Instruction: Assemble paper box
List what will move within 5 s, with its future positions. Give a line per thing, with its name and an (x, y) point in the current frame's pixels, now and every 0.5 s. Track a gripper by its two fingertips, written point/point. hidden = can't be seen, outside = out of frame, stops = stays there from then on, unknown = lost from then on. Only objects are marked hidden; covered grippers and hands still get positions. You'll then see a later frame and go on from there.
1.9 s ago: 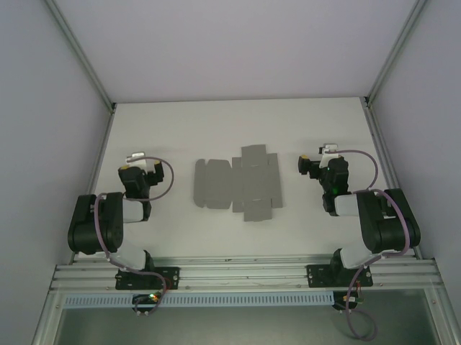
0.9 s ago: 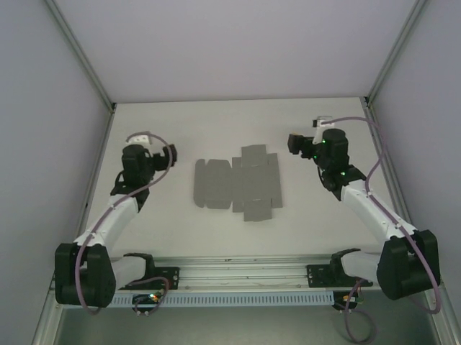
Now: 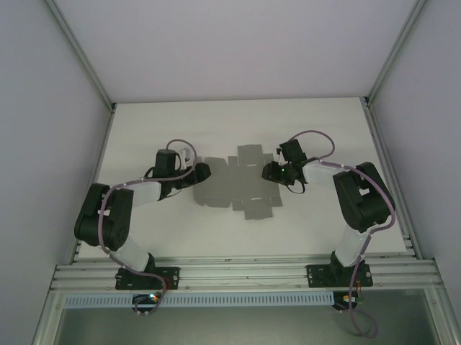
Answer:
grey cardboard box blank: (239, 183) (234, 165) (231, 150) (231, 151) (234, 170) (232, 193) (229, 199) (229, 198) (226, 195) stops
robot's left gripper: (200, 174)/(211, 169) (207, 156)/(207, 156) (195, 143)/(195, 143) (192, 146)/(192, 146) (155, 171)/(177, 161) (187, 156)/(207, 151) (214, 148)/(230, 143) (219, 149)/(229, 146) (225, 153)/(229, 153) (236, 158)/(239, 158) (217, 161)/(230, 162)
robot's right gripper: (264, 174)/(272, 176) (266, 165)/(283, 169) (274, 160)/(284, 161) (272, 155)/(272, 155) (267, 166)/(267, 166) (259, 173)/(259, 173) (255, 171)/(255, 171) (255, 172)/(255, 172) (257, 169)/(257, 169) (250, 168)/(250, 168) (253, 170)/(253, 170)

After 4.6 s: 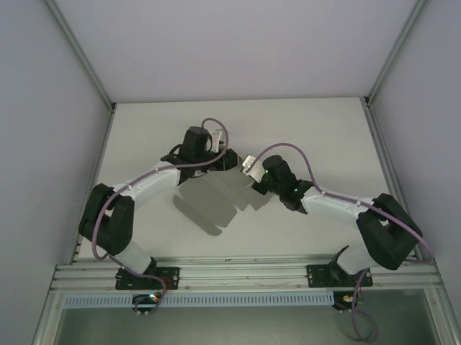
grey cardboard box blank: (221, 192) (224, 193) (225, 192) (225, 191) (225, 192) (225, 192) (225, 190) (231, 187) (236, 193) (235, 186) (235, 186)
robot's left gripper: (236, 157)/(240, 157) (204, 161)/(221, 161) (186, 172)/(196, 170) (197, 169)/(201, 168) (205, 172)/(205, 172) (219, 174)/(219, 174) (224, 176)/(226, 177) (184, 182)/(207, 184) (170, 192)/(191, 185) (156, 165)/(177, 155) (188, 155)/(199, 153)

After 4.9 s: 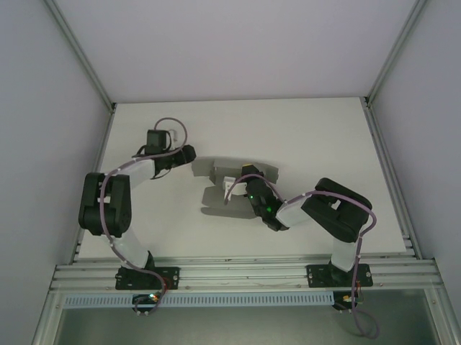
robot's left gripper: (180, 155)/(194, 151) (204, 175)/(213, 175) (211, 176)/(220, 179) (208, 169)/(224, 174) (223, 164)/(223, 164) (223, 162)/(226, 163) (212, 168)/(223, 170) (222, 167)/(222, 167) (217, 167)/(223, 167) (207, 164)/(222, 166) (217, 170)/(221, 171)
robot's right gripper: (245, 165)/(245, 165) (246, 165)/(246, 165) (247, 166)/(247, 166) (249, 167)/(249, 167) (246, 166)/(246, 166) (248, 165)/(248, 165) (250, 168)/(250, 168) (250, 168)/(250, 168) (249, 170)/(249, 170) (248, 173)/(248, 173) (248, 173)/(248, 173)

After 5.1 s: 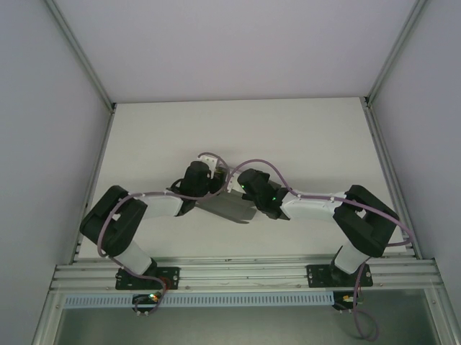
grey cardboard box blank: (234, 193) (238, 198) (240, 201) (236, 205) (234, 207) (235, 204) (230, 198) (228, 195) (226, 192) (229, 188) (230, 186)
robot's left gripper: (219, 171)/(222, 172) (228, 171)/(228, 172) (232, 173)/(233, 173) (227, 179)/(231, 181) (222, 177)/(227, 180) (223, 174)/(224, 174) (218, 172)/(219, 172) (213, 165)/(215, 166) (211, 167)/(212, 167) (211, 165)/(213, 165) (211, 161)/(212, 161)
robot's right gripper: (248, 173)/(248, 173) (247, 169)/(261, 152) (243, 158)/(256, 148) (236, 170)/(248, 161) (232, 174)/(244, 164) (232, 175)/(245, 165) (234, 174)/(249, 165) (257, 165)/(281, 154) (251, 169)/(273, 159) (247, 159)/(270, 154) (267, 176)/(292, 170)

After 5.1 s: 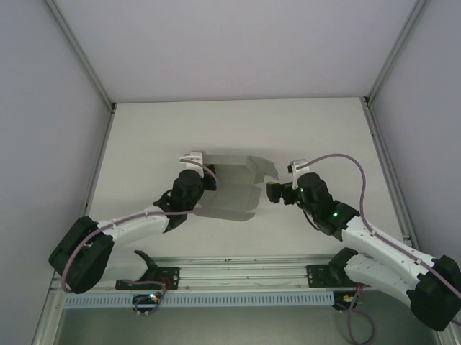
grey cardboard box blank: (230, 186) (230, 186) (228, 186) (226, 186) (223, 188) (221, 189) (219, 190) (219, 188) (223, 184) (229, 178) (229, 178)
robot's left gripper: (210, 161)/(211, 161) (210, 162)/(211, 162) (209, 163)/(210, 163) (207, 163)/(209, 163) (204, 165)/(205, 165) (203, 165)/(204, 165) (200, 169)/(201, 169) (202, 169)/(203, 169) (204, 166)/(205, 166) stops
robot's right gripper: (269, 182)/(294, 175) (262, 171)/(288, 163) (246, 173)/(270, 162) (252, 169)/(278, 159) (281, 164)/(305, 158) (248, 175)/(263, 164) (239, 179)/(251, 169) (236, 182)/(247, 170) (240, 163)/(242, 162) (248, 152)/(249, 151) (246, 151)/(248, 151)

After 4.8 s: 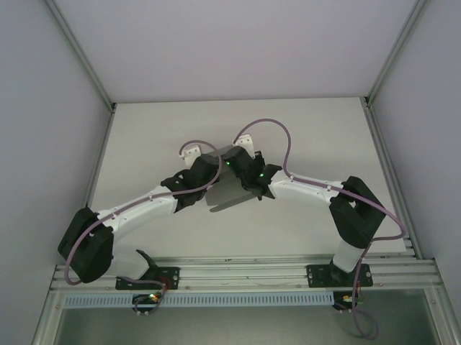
grey cardboard box blank: (230, 178) (229, 178) (229, 178) (230, 178) (231, 176) (232, 176) (237, 174) (240, 174) (235, 175) stops
robot's left gripper: (204, 165)/(205, 165) (204, 165)/(205, 164) (205, 163)/(206, 163) (205, 163)/(206, 163) (206, 164)/(207, 163) (205, 163)/(206, 162) (208, 159)/(209, 159) (215, 162)/(216, 161) (210, 161)/(211, 161) stops
robot's right gripper: (248, 152)/(249, 152) (241, 157)/(256, 150) (235, 165)/(257, 150) (238, 159)/(252, 151) (243, 152)/(244, 152) (246, 149)/(247, 148) (250, 144)/(251, 143) (255, 150)/(260, 149) (246, 152)/(263, 145) (247, 158)/(265, 148) (244, 152)/(252, 149)

